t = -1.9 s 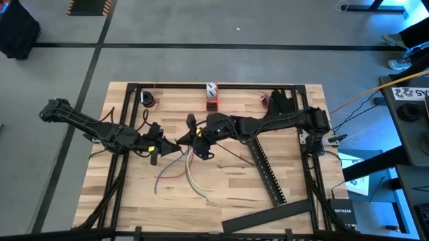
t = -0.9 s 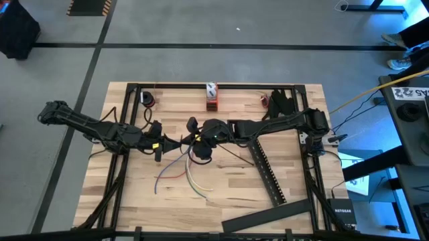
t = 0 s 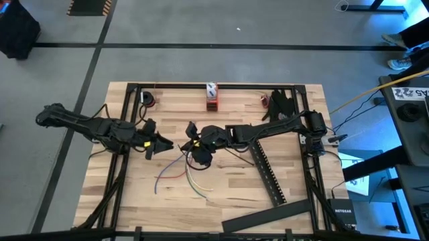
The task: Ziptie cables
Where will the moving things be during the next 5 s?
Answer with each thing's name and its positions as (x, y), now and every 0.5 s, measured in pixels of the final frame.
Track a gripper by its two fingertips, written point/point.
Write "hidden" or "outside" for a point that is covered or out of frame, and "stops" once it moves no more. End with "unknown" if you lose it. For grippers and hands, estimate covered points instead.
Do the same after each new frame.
black zip tie with small loop: (182, 151) (183, 151) (183, 147) (184, 143) (193, 141) (206, 140) stops
long black zip tie: (229, 150) (229, 150) (229, 150) (229, 150) (229, 150) (229, 150) (230, 151) (231, 151) (211, 138) (192, 138) (205, 132)
robot's left gripper: (173, 144)/(173, 147) (180, 144)/(181, 148) (181, 145)/(181, 145) (175, 134)/(175, 135) (168, 134)/(169, 140) (167, 138)/(169, 143) (172, 139)/(174, 144) (178, 133)/(180, 138) (184, 126)/(184, 131) (182, 120)/(182, 126) (193, 132)/(193, 139)
robot's right gripper: (181, 148)/(181, 148) (181, 148)/(181, 148) (182, 149)/(182, 149) (185, 150)/(185, 149) (201, 138)/(201, 129) (230, 156)/(232, 147) (239, 164)/(240, 157) (237, 163)/(237, 163) (218, 140)/(218, 140) (212, 133)/(212, 133) (216, 137)/(216, 137)

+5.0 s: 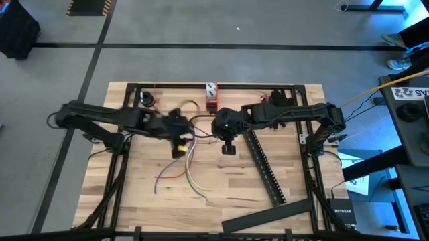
long black zip tie: (205, 132) (208, 137) (210, 138) (212, 139) (214, 141) (211, 135) (208, 129) (211, 118) (213, 112) stops
robot's left gripper: (193, 132)/(193, 139) (203, 134)/(203, 141) (201, 137)/(201, 144) (201, 130)/(200, 137) (202, 140)/(202, 147) (203, 143)/(203, 145) (203, 141)/(203, 141) (203, 121)/(203, 121) (208, 114)/(208, 114) (209, 115)/(209, 115) (212, 117)/(212, 117)
robot's right gripper: (216, 137)/(216, 137) (220, 142)/(220, 142) (216, 146)/(216, 146) (218, 146)/(218, 146) (218, 146)/(218, 146) (217, 146)/(217, 146) (221, 131)/(222, 128) (238, 124)/(239, 117) (213, 115)/(213, 114) (212, 113)/(212, 113) (208, 114)/(208, 114)

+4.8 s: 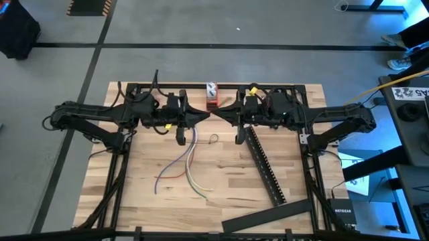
long black zip tie: (214, 112) (216, 114) (215, 113) (212, 112) (209, 115) (206, 119) (202, 122) (198, 120) (195, 115) (194, 116) (187, 114)
robot's left gripper: (210, 115)/(210, 115) (212, 117)/(212, 117) (211, 115)/(211, 115) (211, 115)/(211, 115) (211, 118)/(211, 119) (207, 116)/(207, 123) (206, 120)/(206, 124) (205, 123)/(205, 123) (201, 105)/(201, 105) (200, 105)/(200, 105) (192, 102)/(192, 102)
robot's right gripper: (212, 111)/(212, 111) (209, 110)/(209, 110) (215, 111)/(215, 108) (212, 109)/(213, 106) (212, 111)/(212, 111) (203, 119)/(203, 119) (199, 123)/(199, 123) (200, 122)/(200, 120) (214, 122)/(213, 113) (200, 132)/(197, 125) (194, 126)/(195, 117)

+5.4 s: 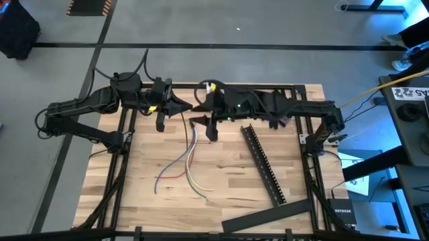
robot's left gripper: (192, 107)/(192, 107) (192, 107)/(192, 107) (191, 106)/(191, 108) (185, 113)/(184, 118) (185, 110)/(184, 113) (186, 112)/(186, 112) (182, 105)/(182, 105) (181, 96)/(181, 96) stops
robot's right gripper: (189, 120)/(191, 112) (179, 123)/(181, 117) (180, 121)/(180, 121) (180, 119)/(180, 119) (180, 119)/(180, 119) (180, 119)/(180, 118) (194, 114)/(194, 106) (189, 130)/(185, 127) (183, 135)/(179, 133) (181, 151)/(180, 151) (171, 145)/(171, 145)

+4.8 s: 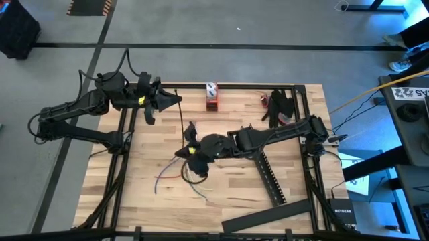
long black zip tie: (182, 124) (177, 118) (176, 110) (176, 108) (176, 107) (176, 106) (176, 105) (176, 106) (176, 106) (176, 109) (179, 115)
robot's left gripper: (182, 98)/(182, 98) (181, 99)/(181, 99) (174, 92)/(174, 92) (175, 93)/(175, 93) (175, 95)/(175, 95) (178, 92)/(178, 92) (179, 96)/(179, 96) (179, 97)/(179, 97) (179, 103)/(179, 103) (178, 103)/(178, 103) (184, 110)/(184, 110)
robot's right gripper: (175, 154)/(175, 154) (170, 124)/(170, 124) (171, 113)/(171, 113) (171, 108)/(171, 108) (171, 107)/(171, 107) (170, 105)/(170, 105) (171, 101)/(171, 101) (172, 100)/(172, 100) (171, 101)/(171, 101) (183, 110)/(187, 103) (180, 106)/(182, 99)

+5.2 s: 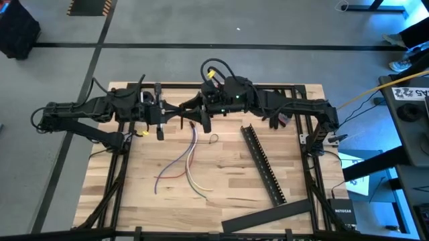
black zip tie with small loop: (206, 140) (206, 140) (206, 140) (206, 140) (206, 140) (207, 140) (207, 140) (207, 140) (211, 139) (215, 138) (217, 138)
long black zip tie: (182, 117) (180, 118) (184, 112) (189, 110) (188, 115) (182, 117) (177, 107) (172, 97) (172, 95) stops
robot's left gripper: (186, 111)/(186, 111) (185, 111)/(185, 111) (181, 117)/(181, 117) (182, 120)/(182, 120) (179, 128)/(179, 128) (173, 138)/(173, 138) (167, 127)/(167, 127) (170, 117)/(170, 117) (175, 110)/(175, 110) (174, 112)/(174, 112) (173, 114)/(173, 114)
robot's right gripper: (179, 112)/(180, 105) (181, 109)/(181, 109) (196, 92)/(196, 92) (203, 88)/(203, 87) (230, 115)/(233, 107) (201, 126)/(204, 119) (191, 129)/(197, 122) (196, 131)/(198, 128) (199, 113)/(199, 113) (197, 113)/(199, 109) (197, 132)/(201, 125)

